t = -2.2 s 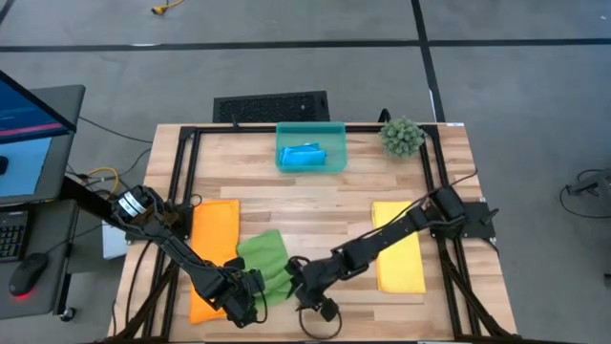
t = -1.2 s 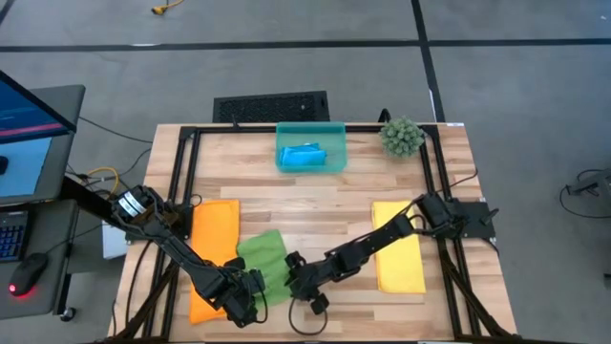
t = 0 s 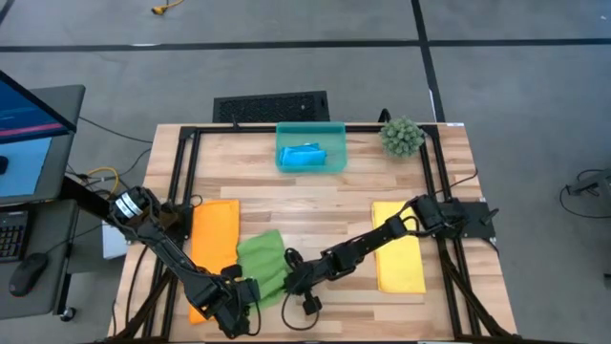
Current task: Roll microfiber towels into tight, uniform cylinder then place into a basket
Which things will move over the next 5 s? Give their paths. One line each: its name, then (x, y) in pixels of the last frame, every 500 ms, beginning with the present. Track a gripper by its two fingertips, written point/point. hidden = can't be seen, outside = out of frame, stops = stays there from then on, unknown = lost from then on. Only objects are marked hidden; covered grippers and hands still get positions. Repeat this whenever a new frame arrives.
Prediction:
robot's left gripper: (247, 297)/(249, 306) (250, 290)/(251, 300) (260, 279)/(261, 288) (261, 276)/(262, 285) (261, 276)/(262, 285) (262, 274)/(263, 283) (260, 267)/(261, 276) (262, 277)/(263, 287) (268, 275)/(270, 284) (261, 276)/(264, 285) (259, 279)/(260, 288)
robot's right gripper: (286, 292)/(285, 291) (283, 294)/(283, 292) (283, 295)/(283, 293) (282, 293)/(282, 292) (276, 278)/(276, 278) (279, 264)/(279, 264) (279, 260)/(279, 260) (280, 259)/(280, 258) (278, 260)/(278, 259) stops

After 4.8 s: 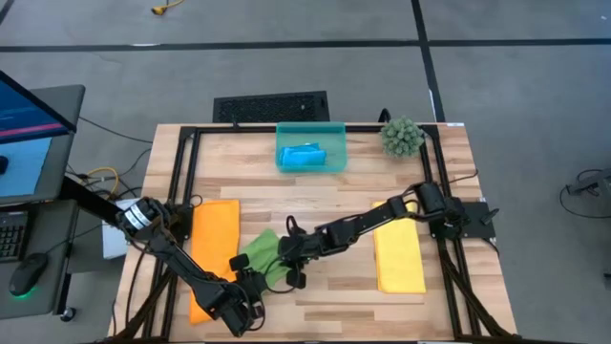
green microfiber towel: (264, 261) (267, 266) (266, 273) (266, 277) (266, 280) (268, 280) (267, 278) (267, 279) (270, 281) stops
robot's left gripper: (259, 278)/(262, 286) (256, 284)/(257, 293) (254, 290)/(254, 299) (253, 293)/(253, 302) (258, 297)/(258, 306) (261, 293)/(260, 303) (261, 293)/(260, 303) (262, 291)/(262, 300) (260, 287)/(259, 297) (258, 300)/(257, 309) (262, 300)/(261, 309)
robot's right gripper: (279, 264)/(279, 261) (284, 270)/(283, 266) (298, 264)/(298, 260) (294, 292)/(292, 287) (293, 295)/(288, 287) (291, 304)/(282, 291) (288, 289)/(281, 275) (290, 290)/(286, 280) (290, 291)/(289, 289) (287, 295)/(287, 293) (287, 296)/(287, 294)

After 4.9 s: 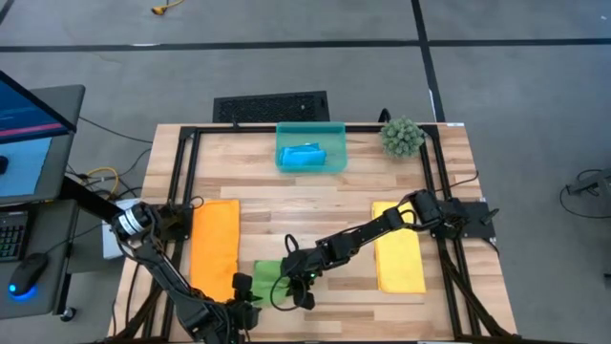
green microfiber towel: (272, 284) (273, 283) (274, 283) (276, 283) (277, 284) (278, 282) (281, 280) (283, 278) (285, 276) stops
robot's left gripper: (262, 298)/(261, 307) (261, 292)/(260, 301) (260, 291)/(259, 300) (259, 291)/(258, 300) (259, 293)/(259, 297) (262, 293)/(262, 293) (263, 293)/(263, 294) (261, 290)/(261, 290) (266, 286)/(266, 287) stops
robot's right gripper: (287, 296)/(287, 294) (287, 297)/(287, 295) (288, 298)/(288, 296) (288, 298)/(288, 297) (290, 301)/(289, 299) (295, 309)/(292, 303) (302, 316)/(295, 302) (317, 306)/(310, 292) (304, 296)/(298, 284) (299, 287)/(295, 276) (299, 282)/(297, 275)

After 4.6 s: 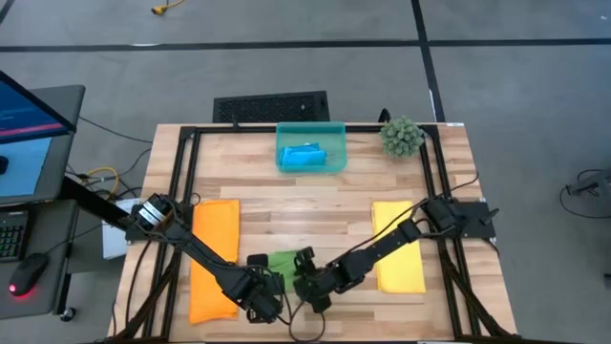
green microfiber towel: (285, 272) (285, 273) (285, 274) (283, 283) (283, 285) (286, 283) stops
robot's left gripper: (267, 288)/(267, 288) (267, 288)/(267, 289) (267, 283)/(267, 292) (268, 288)/(267, 298) (271, 293)/(269, 302) (272, 281)/(270, 290) stops
robot's right gripper: (298, 284)/(295, 273) (299, 281)/(298, 277) (298, 284)/(298, 283) (298, 300)/(298, 299) (295, 299)/(295, 297) (295, 299)/(295, 298) (297, 302)/(297, 295) (307, 298)/(305, 288) (310, 317)/(305, 306) (299, 302)/(294, 289) (305, 301)/(299, 286)

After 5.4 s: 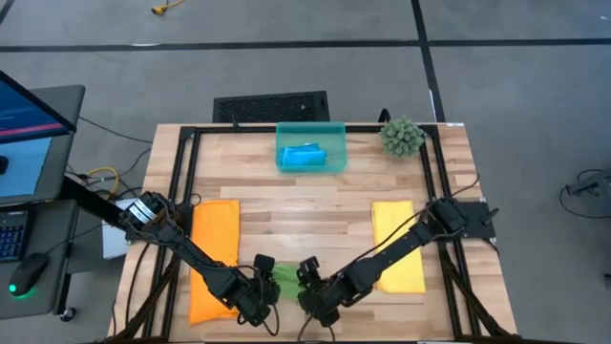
green microfiber towel: (290, 282) (290, 282) (290, 282) (290, 282) (290, 283) (288, 286) (287, 287) (290, 286) (292, 288) (305, 305) (309, 301)
robot's left gripper: (273, 282)/(271, 291) (273, 282)/(271, 291) (273, 281)/(272, 290) (277, 283)/(277, 292) (277, 285)/(276, 294) (273, 293)/(271, 302) (272, 290)/(269, 298) (276, 281)/(274, 289) (278, 284)/(277, 285) (277, 310)/(277, 311) (285, 289)/(285, 290)
robot's right gripper: (304, 300)/(298, 285) (302, 303)/(297, 287) (306, 303)/(301, 287) (306, 299)/(304, 290) (306, 305)/(306, 304) (304, 303)/(304, 303) (303, 303)/(303, 301) (305, 306)/(305, 305) (309, 308)/(309, 307) (317, 323)/(316, 322) (320, 321)/(319, 320)

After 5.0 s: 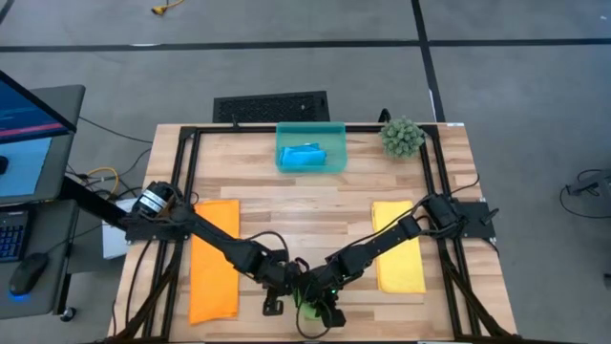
green microfiber towel: (309, 301) (311, 305) (314, 296) (316, 291) (316, 293) (315, 291) stops
robot's right gripper: (320, 321)/(319, 320) (323, 328)/(319, 318) (334, 318)/(332, 307) (336, 304)/(335, 296) (334, 313)/(332, 300) (336, 308)/(335, 293) (334, 300)/(334, 285) (326, 323)/(320, 306) (326, 307)/(323, 292) (327, 304)/(326, 289) (327, 301)/(327, 292)

